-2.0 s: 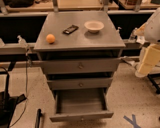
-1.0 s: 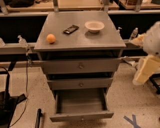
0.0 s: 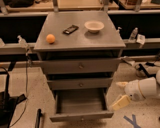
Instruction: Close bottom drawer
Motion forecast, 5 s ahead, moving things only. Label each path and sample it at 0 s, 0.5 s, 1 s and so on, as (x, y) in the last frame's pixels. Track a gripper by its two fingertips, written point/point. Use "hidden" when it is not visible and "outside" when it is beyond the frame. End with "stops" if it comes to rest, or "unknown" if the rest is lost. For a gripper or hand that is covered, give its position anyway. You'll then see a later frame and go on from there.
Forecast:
robot gripper: (116, 84)/(110, 109) (116, 83)/(111, 109) (108, 77)/(103, 101) (98, 72)/(95, 94) (98, 73)/(95, 95) (96, 78)/(94, 100) (98, 85)/(96, 109) (97, 89)/(96, 113) (96, 89)/(95, 114) (95, 92)/(94, 118) (94, 99)/(93, 117)

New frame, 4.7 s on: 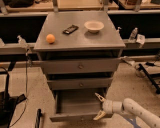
robot gripper: (95, 94)/(94, 119) (94, 102)/(93, 116) (93, 108)/(93, 114) (92, 112)/(92, 114) (91, 118)/(91, 119) (90, 121)/(90, 123) (89, 125)/(89, 126) (89, 123)/(89, 125) (89, 121)/(89, 122) (87, 118)/(87, 119) (87, 117)/(87, 119)

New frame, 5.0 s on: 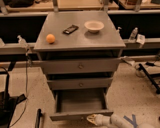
grey drawer with knob: (81, 104) (81, 103) (81, 102) (81, 101) (81, 99) (81, 98) (81, 97) (81, 97) (81, 96) (81, 95) (80, 94)
robot gripper: (87, 117)/(87, 119) (87, 116)/(87, 118) (87, 115)/(87, 116) (88, 113)/(88, 114) (88, 111)/(88, 112) (88, 109)/(88, 110) (87, 107)/(87, 109) (87, 106)/(87, 107) (87, 105)/(87, 106) (87, 104)/(87, 105) (86, 103)/(86, 104)

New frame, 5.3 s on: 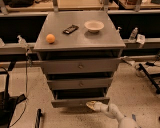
grey drawer with knob: (80, 94) (80, 94) (80, 94) (81, 93) (80, 93) (80, 92) (80, 91) stops
robot gripper: (86, 103)/(86, 104) (87, 105)/(87, 106) (88, 106)/(88, 107) (88, 103)/(88, 104) (87, 101)/(87, 102) (87, 99)/(87, 101) (87, 98)/(87, 100) (87, 98)/(87, 99) (87, 98)/(87, 99) stops

